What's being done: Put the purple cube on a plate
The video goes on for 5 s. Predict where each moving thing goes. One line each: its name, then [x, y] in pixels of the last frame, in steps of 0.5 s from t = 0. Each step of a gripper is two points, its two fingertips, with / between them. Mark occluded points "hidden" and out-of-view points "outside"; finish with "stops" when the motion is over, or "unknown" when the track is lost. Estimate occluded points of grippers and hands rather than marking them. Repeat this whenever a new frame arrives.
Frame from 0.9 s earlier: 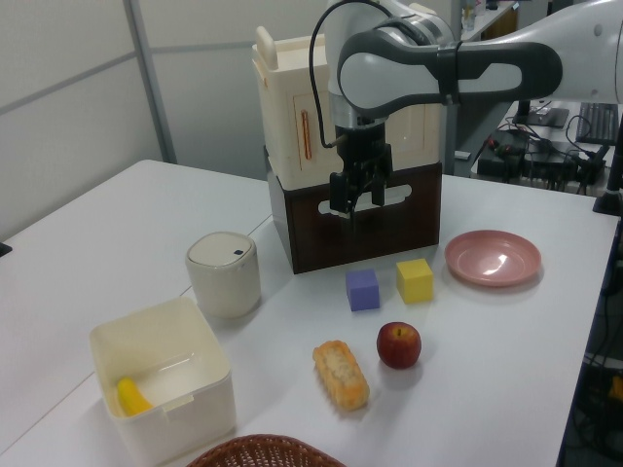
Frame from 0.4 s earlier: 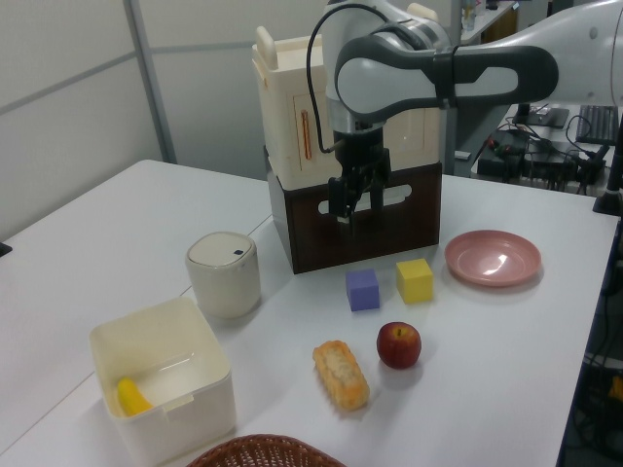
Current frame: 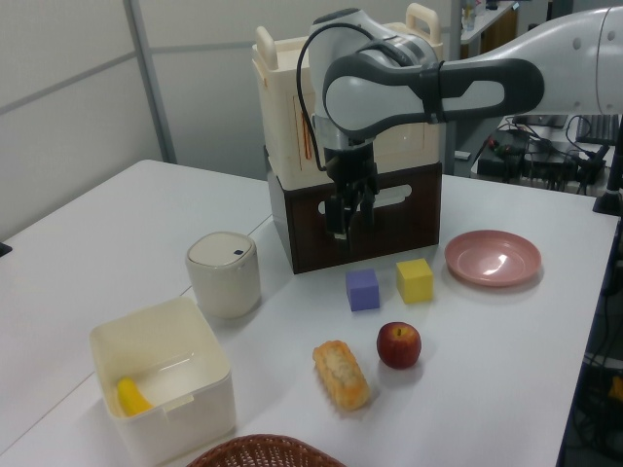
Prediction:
purple cube: [362, 290] [362, 290] [362, 290] [362, 290] [362, 290] [361, 286] [385, 249] [441, 219] [493, 209] [501, 250] [510, 255]
gripper: [368, 224]/[346, 249] [376, 234]/[372, 259] [369, 251]/[368, 277] [366, 262]/[365, 288] [369, 266]/[368, 292] [364, 278]/[362, 296] [382, 243]/[379, 260] [444, 204]/[443, 219] [495, 197]/[497, 210] [502, 191]/[505, 210] [477, 188]/[477, 210]

